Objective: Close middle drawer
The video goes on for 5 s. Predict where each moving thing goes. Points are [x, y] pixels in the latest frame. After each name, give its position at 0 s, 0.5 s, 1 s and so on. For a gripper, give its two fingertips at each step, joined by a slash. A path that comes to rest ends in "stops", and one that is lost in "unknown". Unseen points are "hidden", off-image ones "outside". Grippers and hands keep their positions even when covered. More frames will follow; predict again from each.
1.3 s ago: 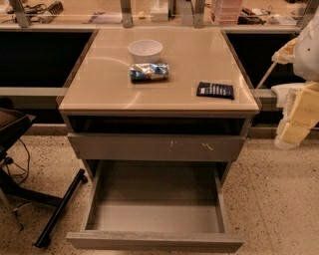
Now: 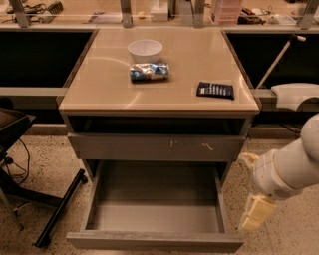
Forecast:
gray wooden drawer: [156, 204] [156, 204] [156, 204] [156, 204] [156, 204] [156, 204] [156, 204] [156, 204] [156, 199] [157, 191] [158, 183]
robot gripper: [240, 156]/[244, 230] [239, 183]/[241, 242] [238, 211]/[238, 253] [235, 228]/[232, 253] [232, 245]/[227, 253] [224, 247]/[216, 253] [206, 250]/[197, 253] [196, 249]/[183, 253] [189, 240]/[174, 253] [192, 221]/[175, 253] [195, 202]/[175, 253]

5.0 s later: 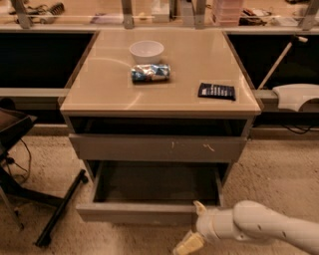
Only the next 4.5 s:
gray wooden drawer: [158, 183] [157, 183] [157, 183] [157, 183] [157, 179] [157, 173] [157, 167] [157, 161] [157, 158] [158, 158]
robot gripper: [195, 202]/[175, 253] [197, 207]/[178, 253] [200, 210]/[183, 253] [211, 223]/[194, 253] [214, 222]/[195, 252] [211, 214]/[190, 247] [209, 205]/[186, 243] [207, 195]/[183, 229] [205, 188]/[180, 218] [204, 184]/[179, 212]

